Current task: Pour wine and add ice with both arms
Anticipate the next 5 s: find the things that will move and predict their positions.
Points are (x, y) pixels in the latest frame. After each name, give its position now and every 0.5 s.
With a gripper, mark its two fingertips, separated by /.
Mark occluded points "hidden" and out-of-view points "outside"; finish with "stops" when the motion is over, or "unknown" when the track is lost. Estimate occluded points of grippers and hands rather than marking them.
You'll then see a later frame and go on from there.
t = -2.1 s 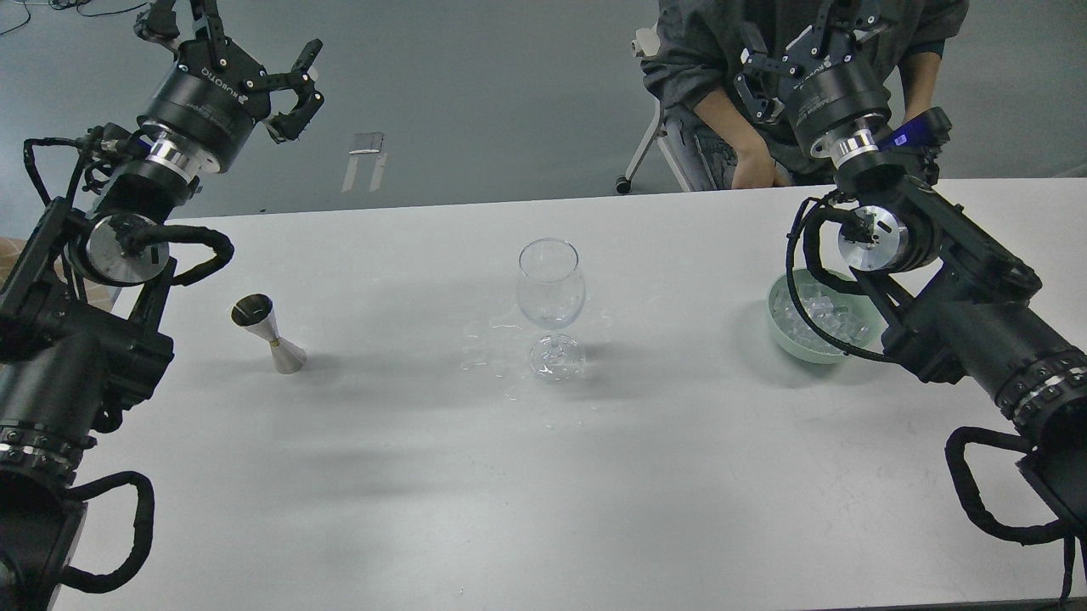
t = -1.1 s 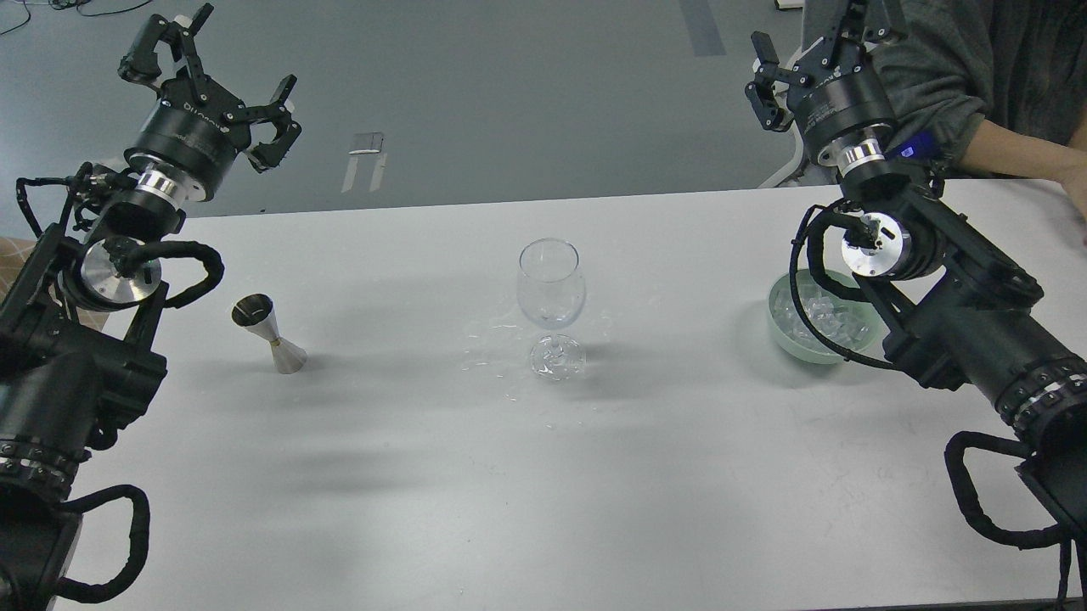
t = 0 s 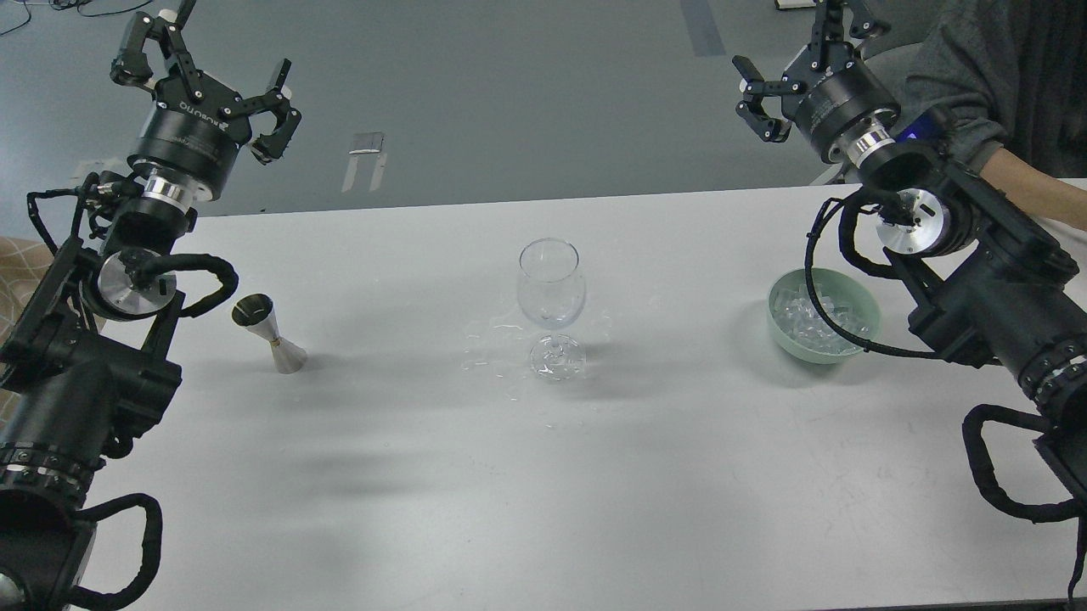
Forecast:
steel jigger: (270, 334) (270, 334) (270, 334) (270, 334) (270, 334) (270, 334) (270, 334) (270, 334) (270, 334) (259, 327) (263, 279)
robot's left gripper: outside/(280, 58) (256, 57)/(329, 115) (141, 60)/(220, 131) (37, 281)/(137, 327) (219, 363)/(295, 393) (238, 341)/(310, 353) (229, 341)/(300, 346) (230, 332)/(297, 333) (250, 322)/(279, 322) (264, 316)/(266, 316) (262, 275)/(262, 275)
robot's right gripper: outside/(740, 58) outside/(740, 50) outside/(740, 51) outside/(739, 65) (801, 2)/(739, 72) (801, 5)/(739, 75) (801, 9)/(740, 79) stops

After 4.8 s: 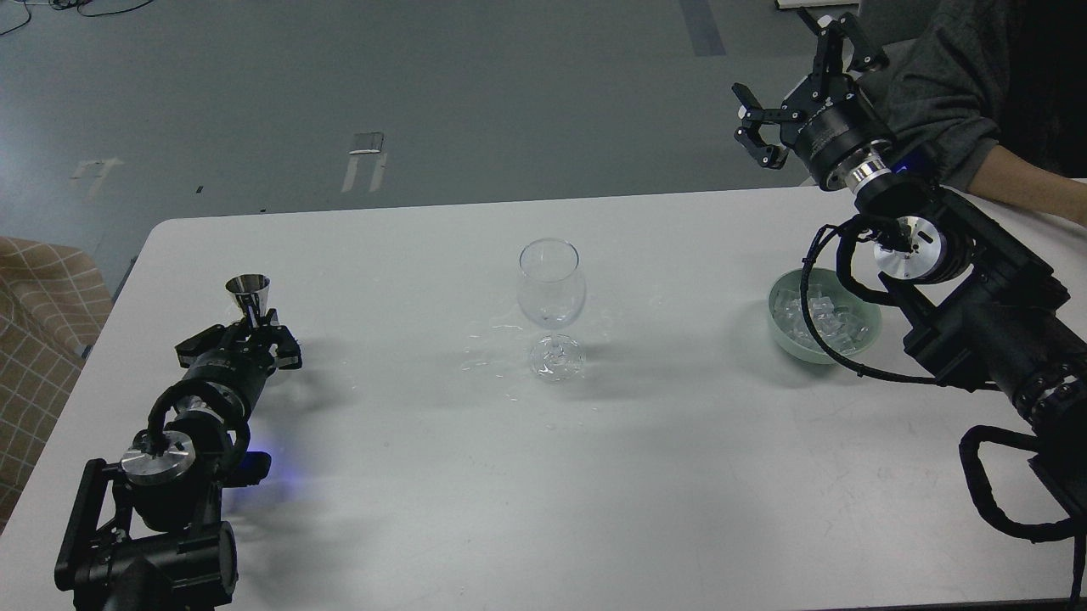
steel jigger: (256, 317) (269, 240) (315, 195) (384, 207) (427, 229) (463, 250) (478, 250) (479, 242) (480, 236) stops
robot's left gripper: (261, 310)/(261, 310) (275, 232)/(275, 232) (327, 189)/(327, 189) (397, 208)/(397, 208) (450, 228)/(450, 228) (473, 247)/(473, 247) (489, 238)/(489, 238) (486, 229)/(486, 229) (476, 218)/(476, 218) (493, 221)/(493, 221) (482, 218)/(482, 218)
robot's right gripper: (799, 18)/(739, 86) (799, 18)/(739, 86) (798, 24)/(739, 92) (798, 29)/(739, 96) (798, 33)/(740, 101) (799, 36)/(741, 103) (798, 40)/(741, 107) stops

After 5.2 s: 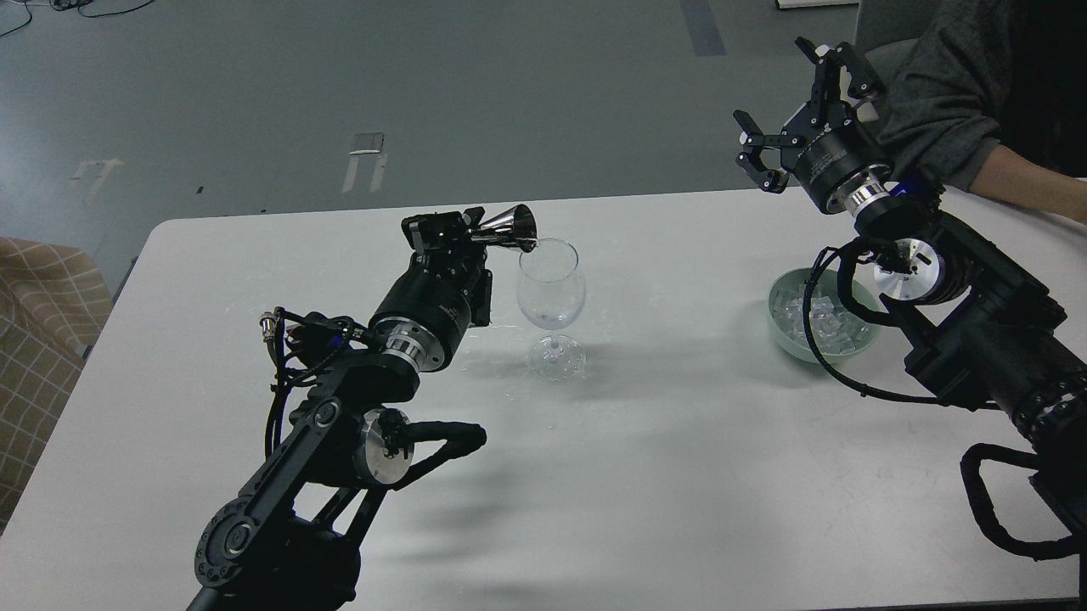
steel jigger: (482, 233) (482, 233) (474, 223) (477, 220) (493, 224) (473, 211) (377, 150) (329, 249) (326, 289) (326, 307) (329, 320)
robot's left gripper: (481, 217)/(481, 217) (481, 214)/(481, 214) (475, 202)/(475, 202) (482, 201)/(482, 201) (497, 200)/(497, 200) (478, 189)/(478, 189) (368, 140)/(368, 140) (329, 246)/(342, 250) (313, 279)/(338, 286) (314, 290)/(342, 297) (311, 298)/(346, 307)

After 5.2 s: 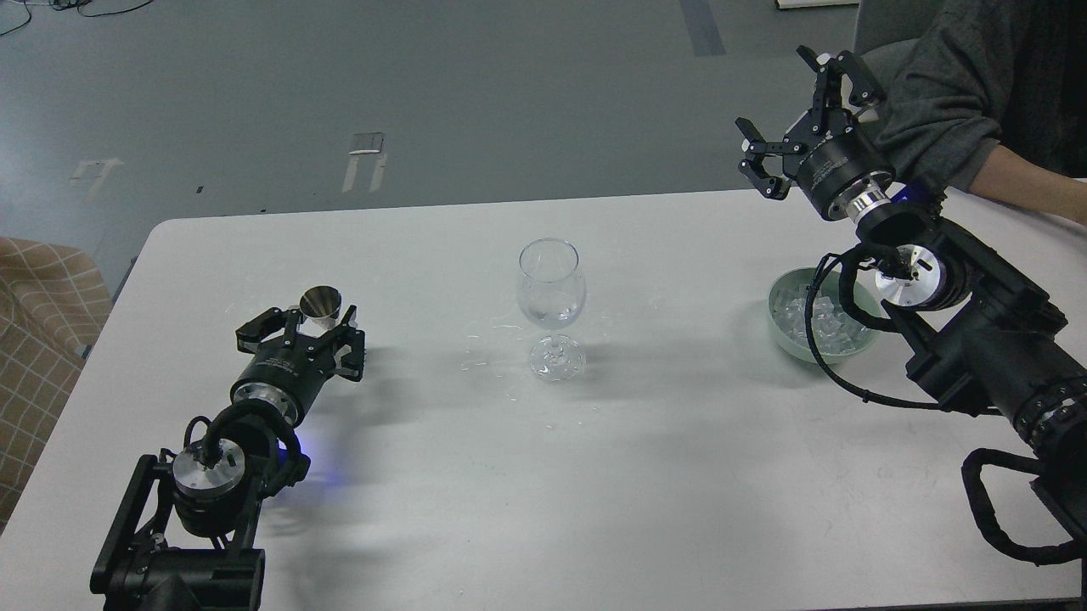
clear ice cube: (802, 311) (802, 311) (802, 311) (802, 311) (802, 311) (802, 311) (802, 311) (802, 311) (802, 311) (849, 243) (897, 175)
robot's left gripper: (309, 298)/(351, 309) (300, 301)/(367, 320) (265, 345)/(333, 363) (130, 291)/(214, 325) (106, 49)/(190, 119) (184, 38)/(259, 110) (187, 40)/(262, 112) (194, 38)/(269, 110) (194, 34)/(270, 107) (193, 31)/(270, 104) (194, 22)/(271, 97)
robot's right gripper: (799, 56)/(743, 121) (799, 55)/(743, 120) (802, 55)/(745, 120) (822, 39)/(763, 107) (863, 32)/(840, 107) (872, 226)/(928, 227) (821, 306)/(863, 294) (799, 310)/(837, 298) (793, 311)/(810, 306) (819, 280)/(822, 279) (888, 17)/(892, 15)

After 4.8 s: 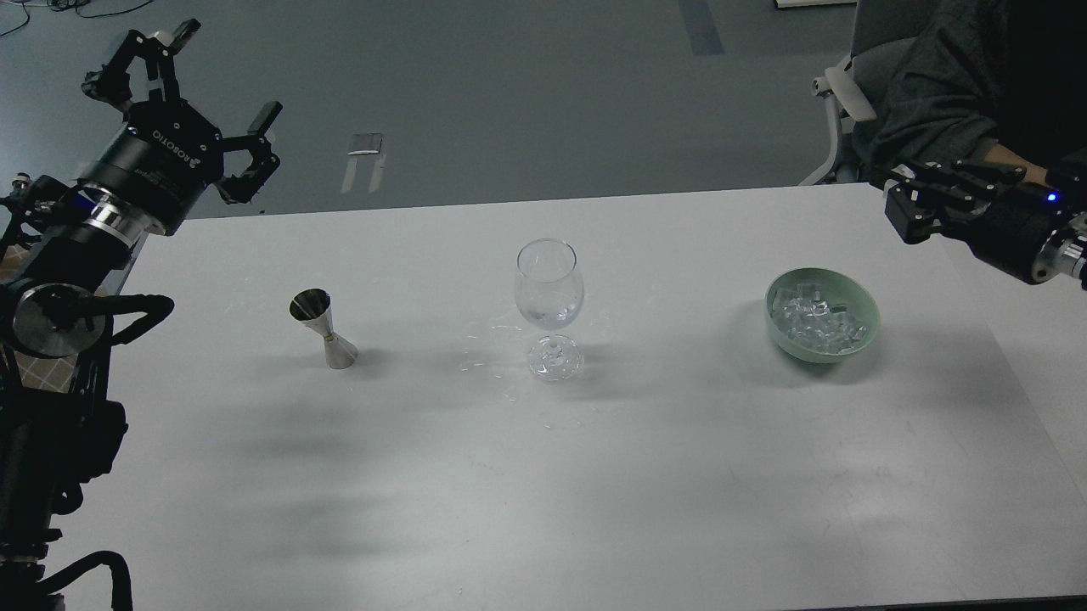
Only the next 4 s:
clear ice cube: (897, 175) hidden (563, 145) (545, 221) (540, 259) (540, 282) (548, 311) stops
robot's right gripper: (879, 173)/(882, 172) outside (551, 156)/(553, 153) (531, 245)/(532, 242) (539, 249)/(543, 243) (541, 252)/(554, 234) (539, 253)/(555, 230) (557, 37)/(602, 21) outside

